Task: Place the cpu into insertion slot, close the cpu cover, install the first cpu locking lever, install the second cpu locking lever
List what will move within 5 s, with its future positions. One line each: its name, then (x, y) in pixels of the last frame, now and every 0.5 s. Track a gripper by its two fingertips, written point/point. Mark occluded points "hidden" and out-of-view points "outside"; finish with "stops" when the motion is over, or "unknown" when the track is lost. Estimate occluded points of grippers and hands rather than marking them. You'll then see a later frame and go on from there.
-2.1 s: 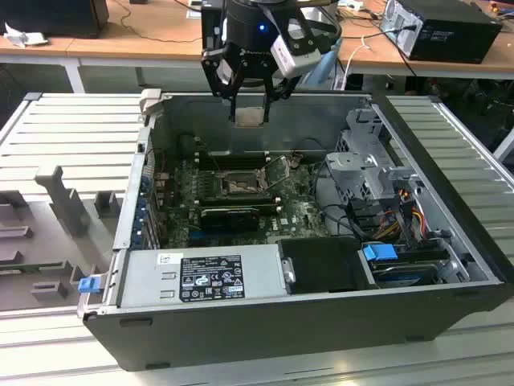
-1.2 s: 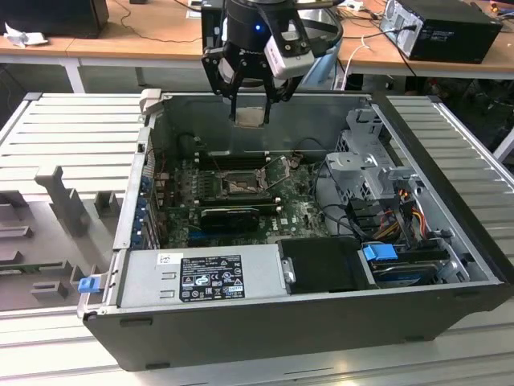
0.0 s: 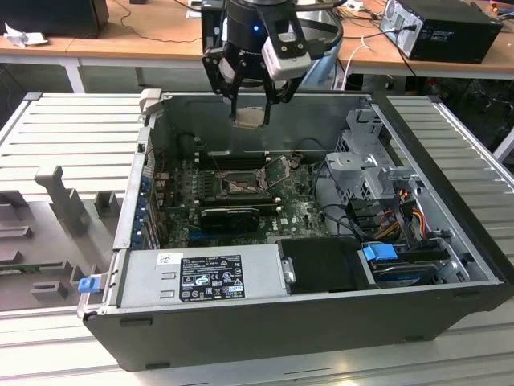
gripper: (264, 123)/(236, 119) (264, 123)/(237, 119) (265, 124)/(238, 119) (265, 125)/(239, 119) (266, 127)/(240, 119) (266, 128)/(242, 119) (267, 129)/(243, 119) (267, 130)/(245, 119) stops

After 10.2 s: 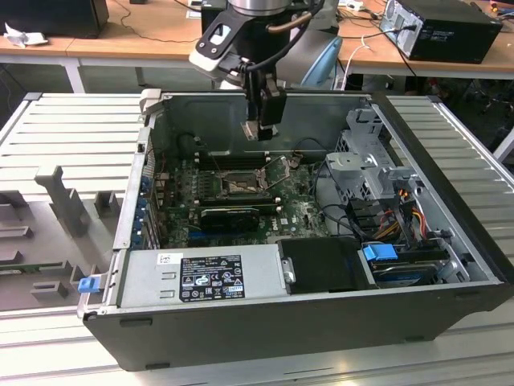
silver CPU chip: (260, 129) (260, 130) (260, 130) (261, 131) (261, 132) (261, 133) (261, 135) (261, 136) (260, 138) stops
gripper: (263, 141)/(255, 124) (263, 141)/(256, 124) (263, 141)/(256, 124) (263, 142)/(257, 125) (262, 142)/(258, 125) (261, 143)/(259, 126) (261, 146)/(259, 129) (261, 149)/(259, 131) stops

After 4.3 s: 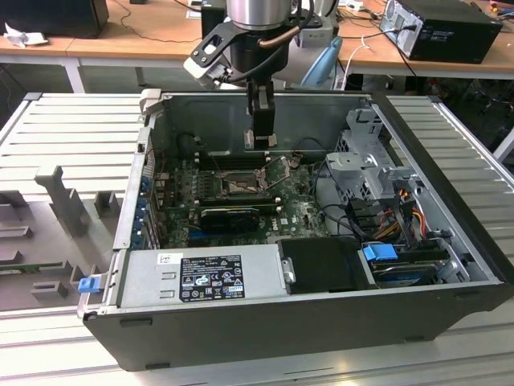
silver CPU chip: (260, 139) (260, 140) (260, 141) (259, 142) (259, 143) (259, 144) (259, 145) (259, 146) (259, 147) stops
gripper: (261, 150)/(259, 133) (261, 152)/(258, 134) (260, 153)/(258, 135) (260, 154)/(258, 136) (260, 154)/(258, 137) (260, 155)/(258, 138) (260, 156)/(258, 139) (260, 157)/(258, 140) stops

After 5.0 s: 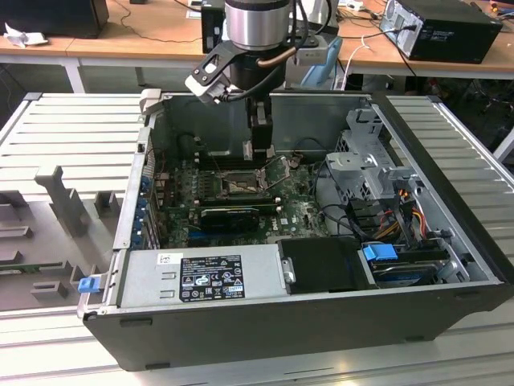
silver CPU chip: (259, 150) (258, 152) (258, 153) (257, 155) (256, 156) (256, 158) (255, 160) (254, 164) (253, 170) (253, 173) (252, 176)
gripper: (259, 161)/(257, 144) (259, 163)/(256, 146) (258, 164)/(256, 147) (258, 166)/(256, 148) (257, 167)/(255, 150) (256, 169)/(254, 152) (256, 171)/(254, 153) (255, 176)/(253, 159) (253, 181)/(251, 163) (253, 183)/(251, 166) (252, 187)/(250, 169)

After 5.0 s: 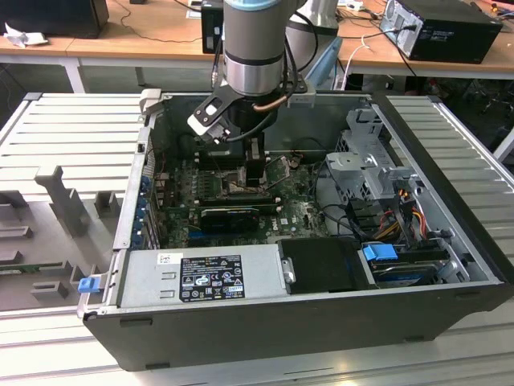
silver CPU chip: (252, 176) (252, 177) (251, 177) (251, 177) (251, 176) (248, 175) (245, 176) (244, 178) stops
gripper: (252, 187)/(250, 169) (252, 187)/(250, 170) (251, 187)/(250, 170) (251, 188)/(249, 171) (250, 185)/(249, 169) (247, 185)/(246, 169) (243, 188)/(242, 172) (242, 190)/(241, 174) stops

